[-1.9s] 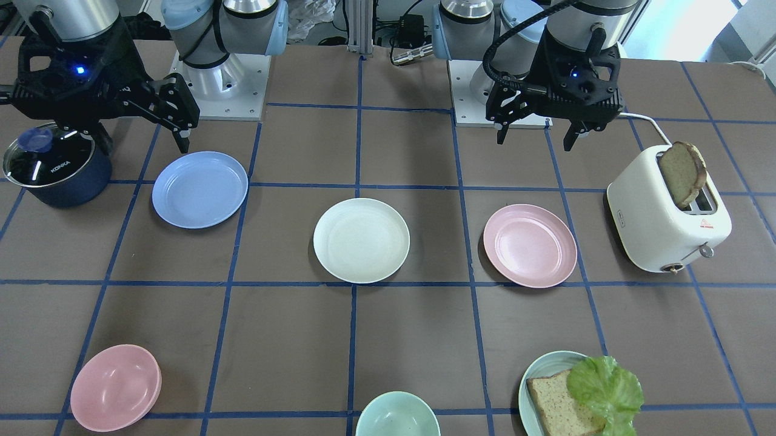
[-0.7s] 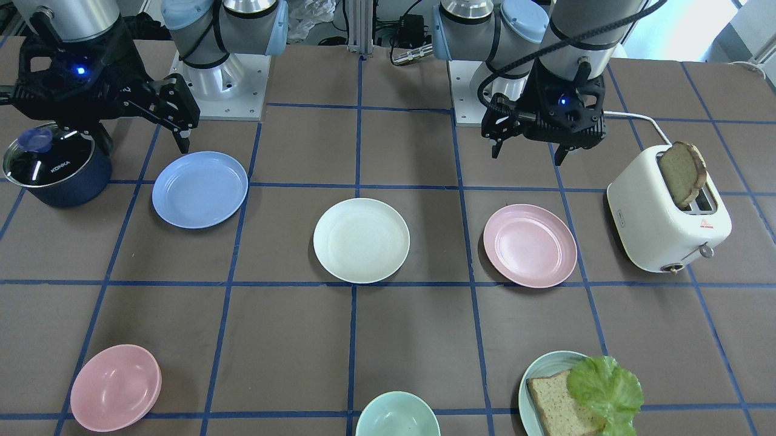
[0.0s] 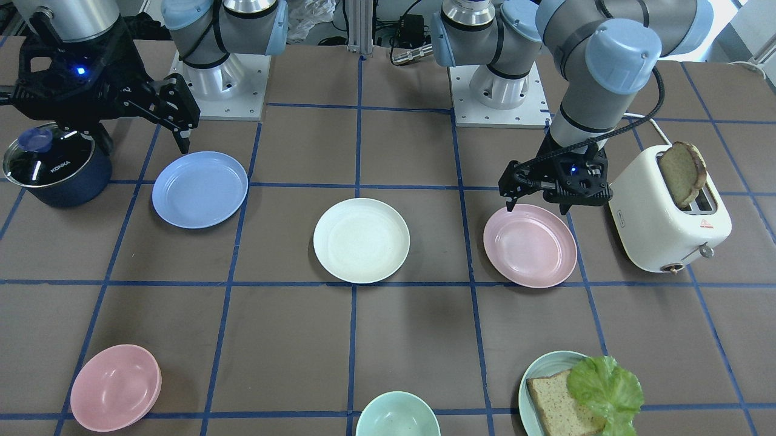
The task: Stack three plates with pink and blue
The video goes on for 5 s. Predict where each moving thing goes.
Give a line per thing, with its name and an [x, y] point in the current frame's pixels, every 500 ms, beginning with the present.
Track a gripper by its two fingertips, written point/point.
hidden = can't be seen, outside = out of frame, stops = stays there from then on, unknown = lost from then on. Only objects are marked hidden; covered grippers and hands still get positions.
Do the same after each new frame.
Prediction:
pink plate: [530, 246] [530, 246] [530, 246] [530, 246] [530, 246] [530, 246] [530, 246] [532, 247] [543, 254] [544, 261] [535, 267]
robot's left gripper: [558, 212]/[510, 209] [543, 212]/[500, 211] [527, 221]/[487, 220] [510, 225]/[472, 226] [506, 233]/[468, 234] [499, 240]/[474, 239] [497, 243]/[475, 242] [492, 245]/[484, 245] [500, 248]/[498, 248] [504, 259]/[502, 259] [489, 261]/[487, 261]
robot's right gripper: [186, 150]/[117, 152] [186, 150]/[117, 152] [186, 150]/[117, 152] [186, 150]/[117, 152] [185, 150]/[116, 152] [185, 150]/[116, 152] [181, 150]/[113, 151] [165, 157]/[103, 159] [136, 172]/[79, 178] [152, 176]/[103, 182] [173, 176]/[132, 180]

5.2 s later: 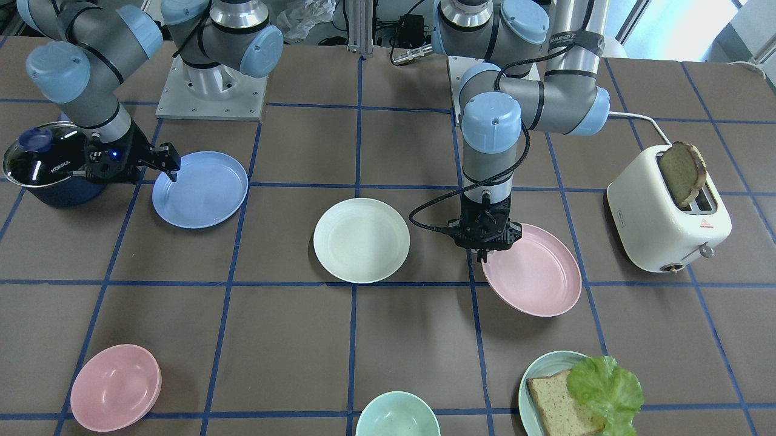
pink plate: [531, 270] [515, 270] [498, 270] [468, 266] [437, 262] [416, 250] [402, 234] [386, 233] [371, 233] [367, 233] [364, 233]
blue plate: [200, 189] [196, 189] [191, 189] [189, 190] [187, 191] [177, 193] [162, 196] stops
robot's left gripper: [483, 261]/[481, 261] [468, 260]/[466, 260] [446, 258]/[444, 258] [414, 259]/[412, 259] [381, 259]/[378, 259] [362, 256]/[360, 256] [351, 243]/[349, 243] [333, 239]/[331, 240] [326, 245]/[324, 246] [321, 242]/[319, 243] [319, 243]/[317, 243]
robot's right gripper: [176, 178]/[139, 182] [172, 189]/[146, 191] [163, 193]/[149, 193] [159, 193]/[153, 193] [149, 192]/[147, 192] [138, 189]/[136, 189] [116, 195]/[113, 195] [109, 199]/[106, 199] stops

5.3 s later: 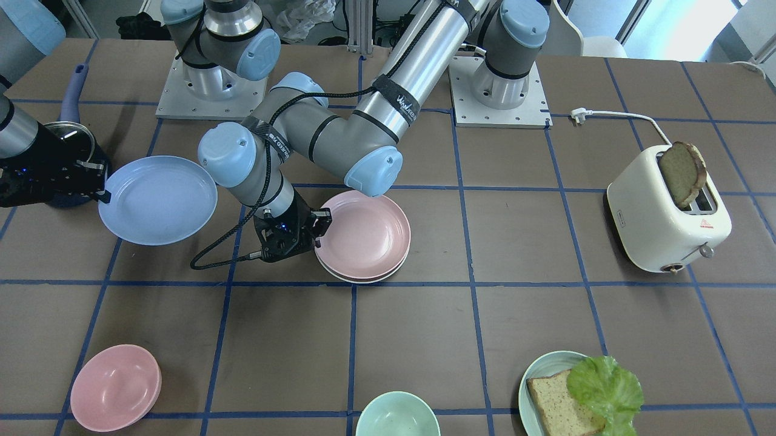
blue plate: [158, 200] [158, 200] [160, 200] [165, 201] [175, 203] [203, 205] [231, 208] [269, 213] [313, 221] [349, 227] [357, 230]
robot's left gripper: [317, 246]/[316, 247] [314, 256]/[312, 256] [315, 255]/[314, 255] [324, 252]/[300, 259] [329, 253]/[292, 263] [333, 238]/[297, 246] [346, 206]/[307, 213] [399, 224]/[352, 227] [463, 233]/[402, 235] [518, 245]/[454, 244] [549, 242]/[483, 236]
robot's right gripper: [110, 200]/[108, 200] [110, 200]/[108, 200] [112, 200]/[109, 200] [114, 200]/[111, 201] [129, 204]/[127, 205] [175, 209]/[173, 209] [190, 209]/[188, 209] [218, 212]/[216, 213] [278, 219]/[276, 220] [305, 223]/[303, 224] [312, 226]/[308, 226]

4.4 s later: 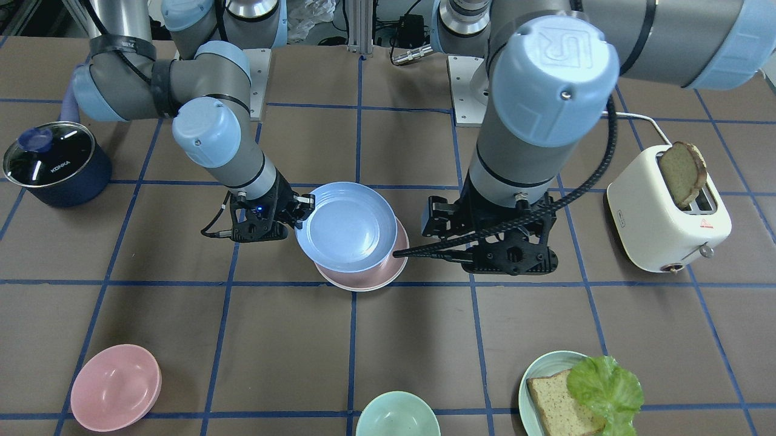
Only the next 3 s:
blue plate: [347, 226] [356, 229] [357, 234] [358, 239] stops
robot's left gripper: [508, 242]/[444, 242] [542, 244]/[476, 239] [572, 228]/[505, 223] [573, 199]/[506, 194] [564, 198]/[502, 193] [575, 186]/[513, 183] [580, 188]/[519, 183]
robot's right gripper: [300, 223]/[298, 223] [312, 225]/[310, 225] [316, 229]/[287, 232] [293, 207]/[237, 211] [228, 157]/[164, 161] [214, 135]/[151, 137] [214, 134]/[151, 135]

